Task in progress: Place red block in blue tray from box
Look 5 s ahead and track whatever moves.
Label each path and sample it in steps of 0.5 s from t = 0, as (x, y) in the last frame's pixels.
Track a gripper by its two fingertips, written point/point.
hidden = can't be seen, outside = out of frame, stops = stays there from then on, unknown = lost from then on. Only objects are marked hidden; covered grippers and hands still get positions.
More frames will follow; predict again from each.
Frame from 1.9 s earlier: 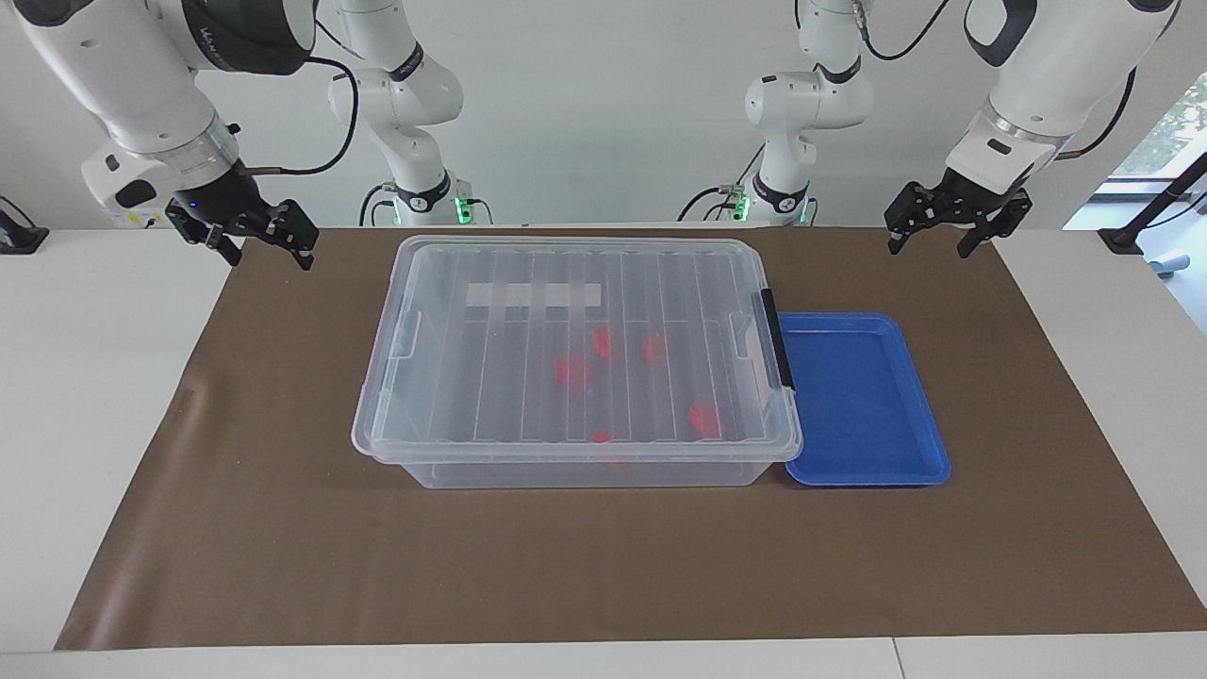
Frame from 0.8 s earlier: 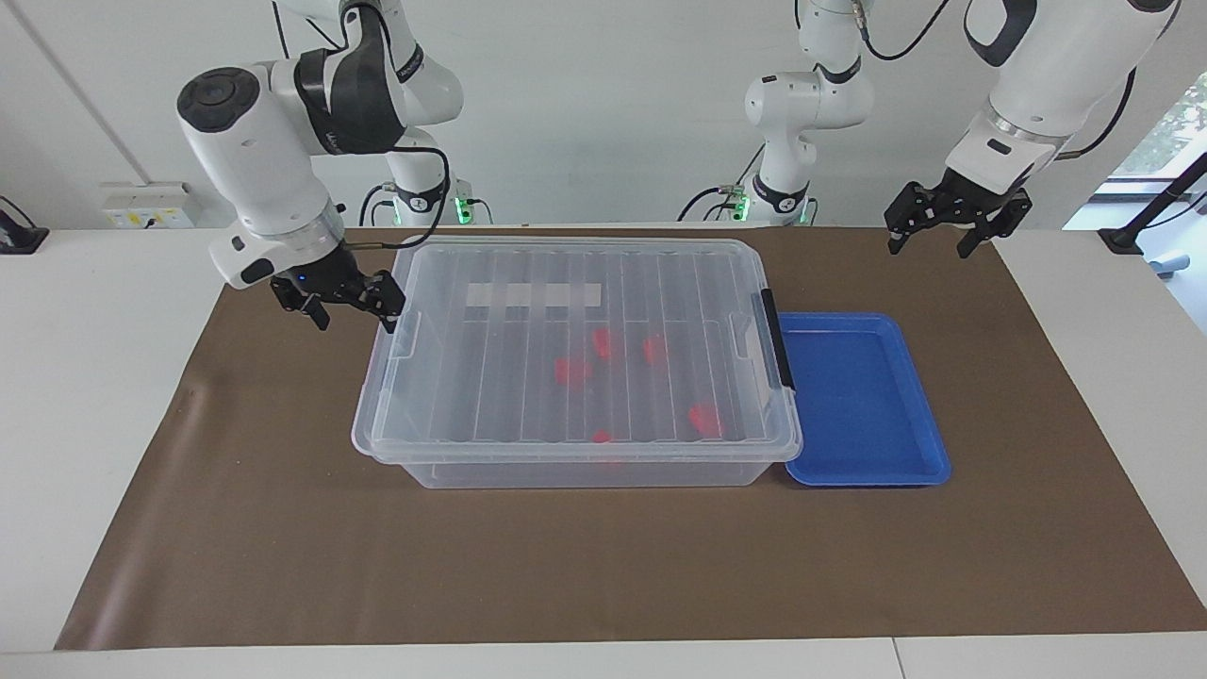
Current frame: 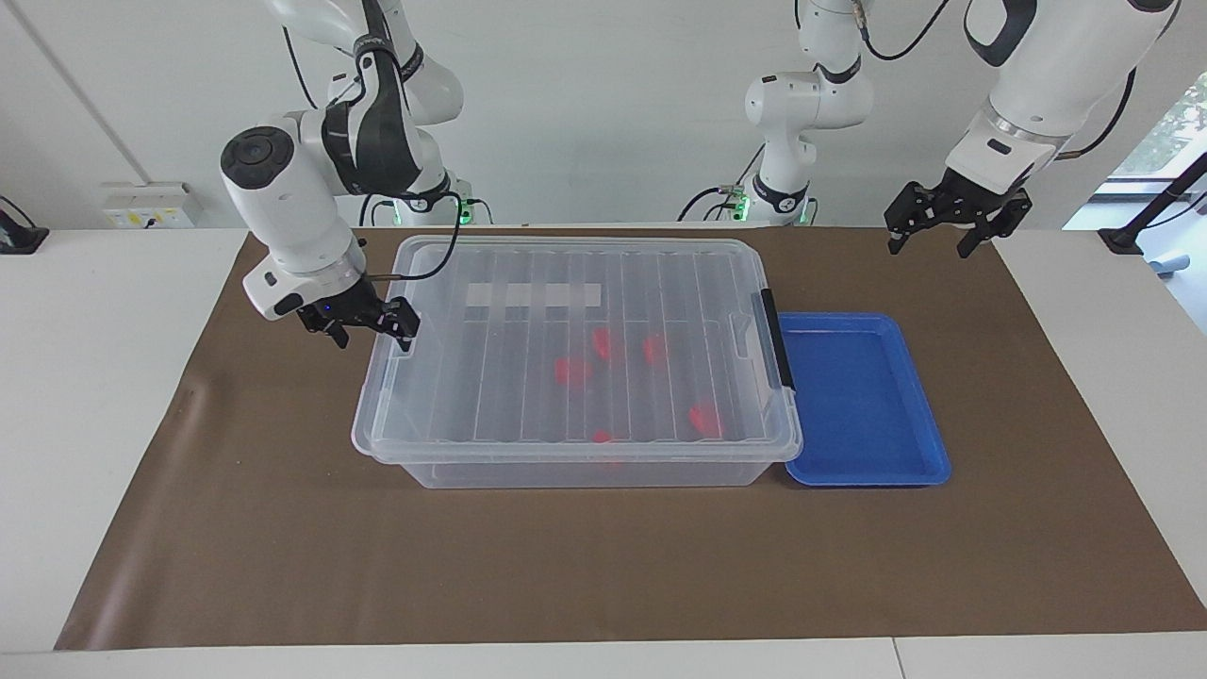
clear plastic lid: (577, 345) (569, 345) (528, 345) (480, 344) (447, 343) (432, 343) stops
robot's left gripper: (898, 248)/(962, 251) (898, 248)/(962, 251) (898, 248)/(962, 251) (898, 248)/(962, 251) (869, 249)/(933, 251) (780, 274)/(840, 269) (723, 318)/(777, 309) (691, 363)/(741, 348) (685, 383)/(733, 367) (677, 402)/(721, 385) (674, 412)/(717, 394)
robot's right gripper: (349, 345)/(406, 348) (322, 347)/(380, 348) (277, 348)/(336, 345) (234, 352)/(296, 344) (201, 350)/(264, 340) (189, 348)/(253, 338) (181, 344)/(246, 334) (197, 285)/(267, 277) (227, 275)/(294, 272) stops

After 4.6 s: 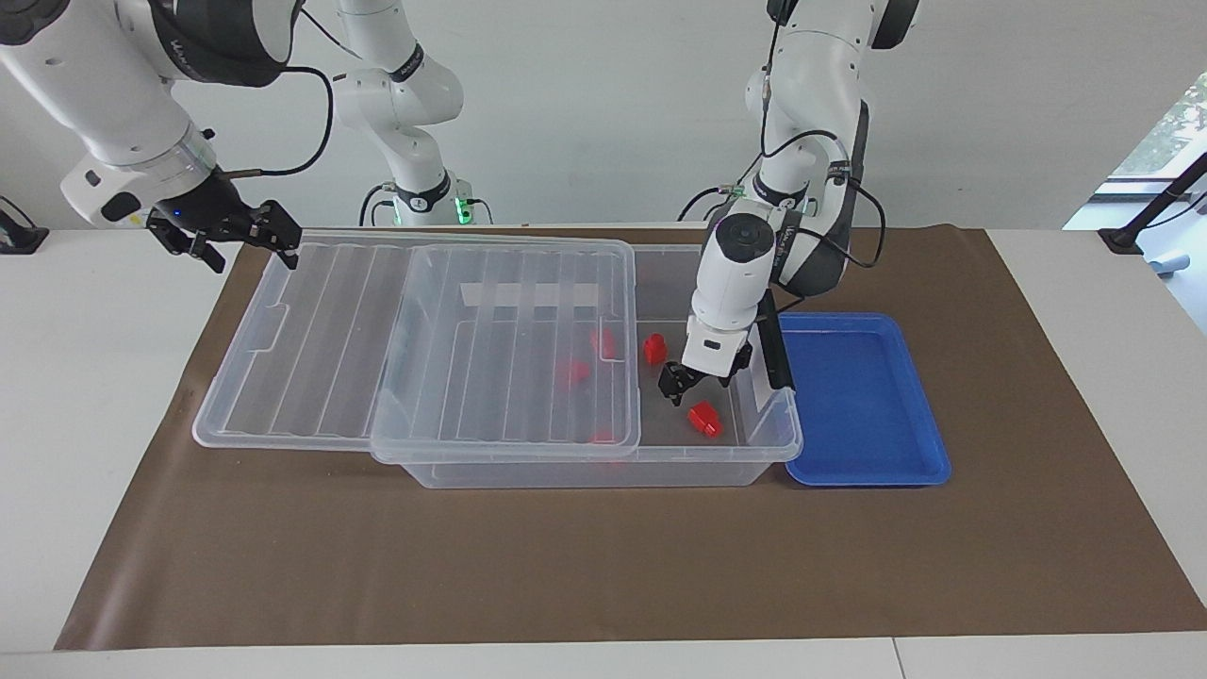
clear plastic lid: (430, 343) (430, 343) (430, 343) (430, 343) (430, 343) (430, 343) (430, 343) (436, 343) (466, 344) (514, 345) (555, 345)
red block: (703, 419) (703, 419) (704, 418) (705, 413) (720, 346) (784, 307) (830, 338) (855, 371) (855, 395) stops
robot's left gripper: (676, 402)/(720, 385) (674, 413)/(716, 396) (683, 416)/(703, 407) (691, 395)/(707, 388) (701, 338)/(718, 332) (768, 298)/(788, 294) (846, 325)/(866, 324) (839, 361)/(857, 361) (843, 388)/(861, 389) (832, 390)/(868, 392) (845, 369)/(899, 371)
robot's right gripper: (223, 267)/(291, 264) (223, 267)/(291, 264) (223, 267)/(291, 264) (223, 267)/(291, 264) (216, 270)/(283, 267) (180, 296)/(204, 294) (228, 340)/(229, 340) (236, 344)/(237, 344) (262, 348)/(262, 348) (312, 353)/(313, 353) (350, 353)/(351, 353)

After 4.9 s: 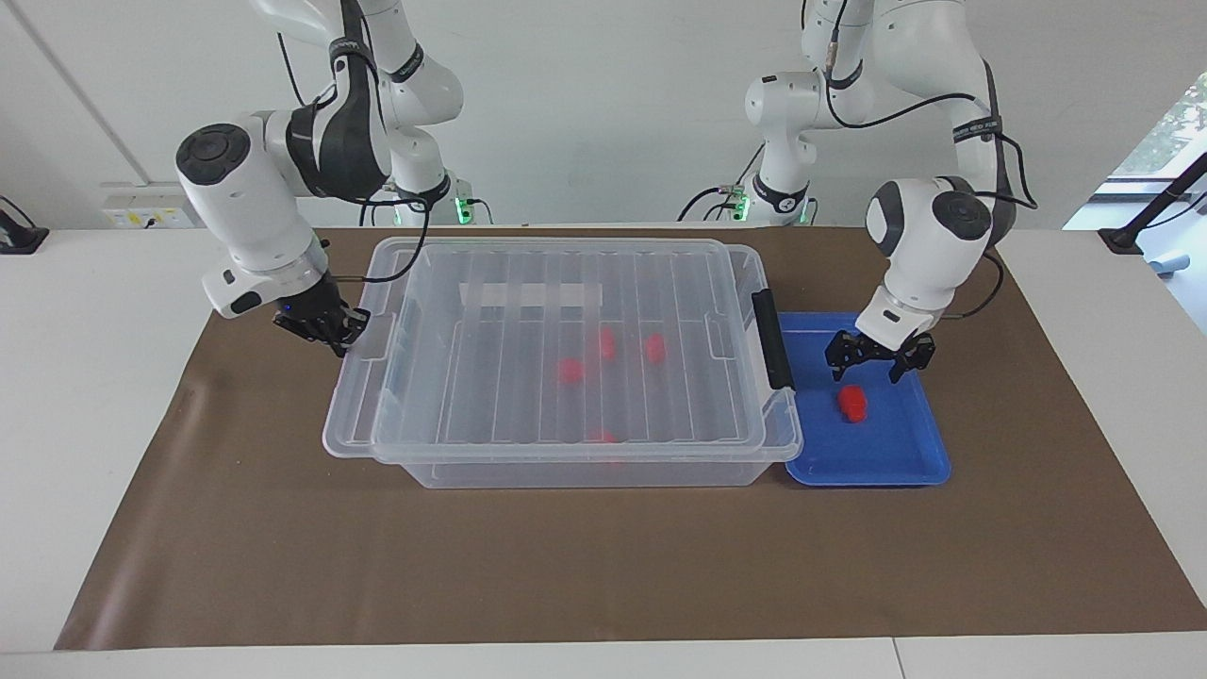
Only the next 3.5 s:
clear plastic lid: (549, 345) (571, 345) stops
robot's left gripper: (840, 377)/(892, 379) (876, 336)/(935, 337) (923, 276)/(987, 275) (922, 255)/(985, 255) stops
robot's right gripper: (344, 353)/(344, 353) (366, 351)/(366, 351) (371, 351)/(371, 351) (323, 301)/(323, 301) (256, 256)/(274, 256) (219, 258)/(286, 260) stops

